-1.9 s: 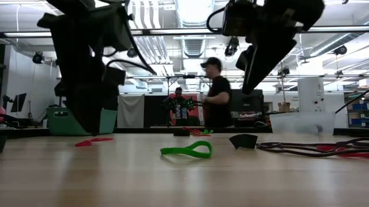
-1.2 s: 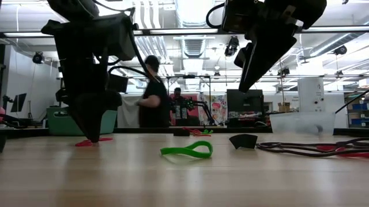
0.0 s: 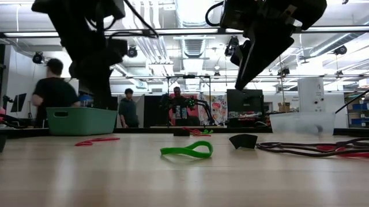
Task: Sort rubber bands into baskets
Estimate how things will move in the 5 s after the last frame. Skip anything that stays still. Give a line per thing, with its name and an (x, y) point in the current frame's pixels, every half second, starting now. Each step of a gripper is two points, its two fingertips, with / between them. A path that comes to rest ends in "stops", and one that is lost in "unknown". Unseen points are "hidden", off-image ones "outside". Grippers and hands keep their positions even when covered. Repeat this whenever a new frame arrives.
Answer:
thin red rubber band: (97, 141) (97, 141) (97, 141) (97, 141) (97, 141) (100, 140) (103, 129) (116, 99) (105, 94) (87, 96) hidden
robot's left gripper: (110, 105)/(110, 105) (113, 83)/(113, 83) (102, 121)/(107, 121) (95, 139)/(103, 143) (94, 148)/(97, 149) (102, 142)/(102, 142) (108, 119)/(108, 119) (116, 78)/(116, 78) (112, 51)/(112, 51) (91, 69)/(91, 69) (82, 85)/(83, 86)
robot's right gripper: (244, 80)/(239, 85) (227, 71)/(222, 76) (219, 73)/(215, 78) (222, 83)/(219, 87) (218, 79)/(215, 84) (215, 77)/(212, 81) (218, 81)/(215, 85) (220, 87)/(216, 91) (215, 83)/(212, 87) (213, 81)/(210, 85) (213, 80)/(210, 85)

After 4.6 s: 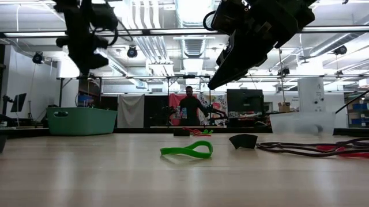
wide black rubber band: (243, 141) (243, 141) (243, 141) (243, 141) (243, 141) (252, 140) (253, 140) (238, 106) (261, 114) (285, 121) (304, 127)
robot's left gripper: (86, 75)/(86, 75) (82, 86)/(83, 87) (92, 87)/(96, 90) (129, 75)/(128, 75) (140, 72)/(136, 70) (140, 76)/(136, 74) (141, 76)/(138, 73) (144, 72)/(141, 70) (147, 73)/(144, 70) (151, 80)/(149, 78) (153, 77)/(150, 76)
robot's right gripper: (213, 81)/(210, 85) (213, 80)/(210, 84) (211, 81)/(208, 85) (225, 99)/(224, 103) (244, 106)/(241, 109) (252, 139)/(249, 139) (244, 141)/(243, 141) (228, 109)/(228, 109) (267, 92)/(267, 92) (302, 108)/(302, 108) (298, 110)/(302, 107)

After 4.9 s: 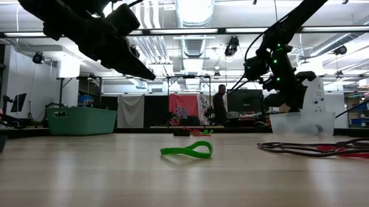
thin dark purple rubber band: (299, 147) (299, 147) (299, 147) (299, 147) (299, 147) (299, 147) (298, 146) (295, 146) (268, 127) hidden hidden
robot's left gripper: (153, 77)/(150, 76) (152, 78)/(150, 76) (152, 78)/(150, 76) (153, 77)/(151, 75) (155, 80)/(153, 77) (160, 88)/(159, 85) (160, 88)/(159, 85) (162, 86)/(160, 84) (167, 75)/(166, 72) (175, 67)/(175, 63) (175, 70)/(175, 66)
robot's right gripper: (298, 110)/(301, 107) (297, 111)/(303, 106) (299, 113)/(307, 107) (282, 98)/(289, 93) (271, 81)/(271, 81) (278, 114)/(270, 113) (289, 157)/(277, 151) (275, 157)/(275, 157) (243, 108)/(243, 108) (225, 42)/(225, 42) outside

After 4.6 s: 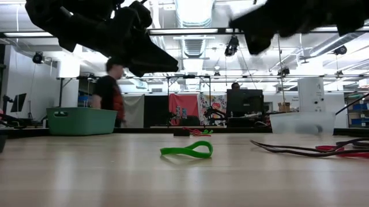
thin dark purple rubber band: (312, 148) (312, 148) (312, 148) (312, 148) (312, 148) (312, 148) (312, 148) (312, 148) (310, 148) (302, 148) (293, 148)
thin red rubber band: (346, 151) (346, 151) (346, 151) (346, 151) (346, 151) (346, 151) (346, 151) (346, 151) (342, 150) (325, 146) (307, 141)
robot's left gripper: (175, 68)/(175, 64) (175, 70)/(175, 66) (180, 61)/(180, 57) (183, 54)/(183, 50) (183, 56)/(183, 51) (183, 55)/(182, 51) (206, 63)/(207, 58) (219, 73)/(220, 71) (174, 49)/(174, 48) (154, 25)/(152, 20) (158, 31)/(157, 27)
robot's right gripper: (230, 22)/(230, 22) outside outside outside outside outside outside (326, 74)/(329, 77) (336, 112)/(335, 113) (337, 150)/(337, 150) (273, 131)/(273, 131)

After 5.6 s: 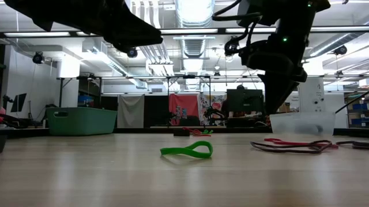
thin red rubber band: (301, 144) (301, 144) (301, 144) (283, 140) (197, 107) (183, 69) (168, 58) (154, 55) (138, 45) (143, 52) (145, 51)
robot's left gripper: (160, 39)/(159, 35) (161, 46)/(160, 42) (163, 46)/(161, 42) (173, 47)/(173, 41) (176, 47)/(176, 32) (154, 37)/(159, 24) (140, 34)/(145, 25) (141, 39)/(145, 25) (147, 39)/(147, 24) (148, 31)/(148, 31) (147, 36)/(147, 36)
robot's right gripper: (269, 113)/(271, 113) (273, 139)/(282, 135) (276, 153)/(280, 152) (252, 130)/(252, 130) (191, 71)/(192, 71) (179, 39)/(179, 39) (175, 17)/(175, 17) (153, 13)/(153, 13) (134, 17)/(134, 17) (135, 19)/(135, 19) (143, 53)/(143, 57)

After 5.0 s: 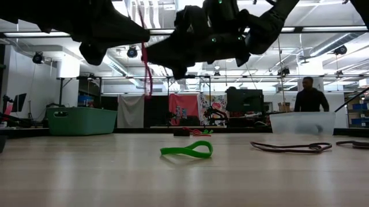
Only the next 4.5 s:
thin red rubber band: (145, 51) (146, 44) (79, 72) (65, 85) (88, 103) hidden hidden hidden hidden hidden
robot's left gripper: (147, 36)/(147, 36) (155, 22)/(155, 22) (93, 56)/(93, 56) (76, 70)/(76, 70) (89, 90)/(89, 90) (85, 96)/(88, 98) (93, 97)/(101, 100) (104, 86)/(110, 87) (106, 71)/(102, 69) (114, 64)/(113, 64)
robot's right gripper: (143, 53)/(143, 57) (166, 80)/(167, 87) (171, 82)/(173, 89) (171, 81)/(172, 88) (170, 79)/(171, 87) (170, 80)/(172, 87) (172, 84)/(174, 91) (183, 100)/(187, 105) (201, 112)/(206, 114) (200, 110)/(205, 109)

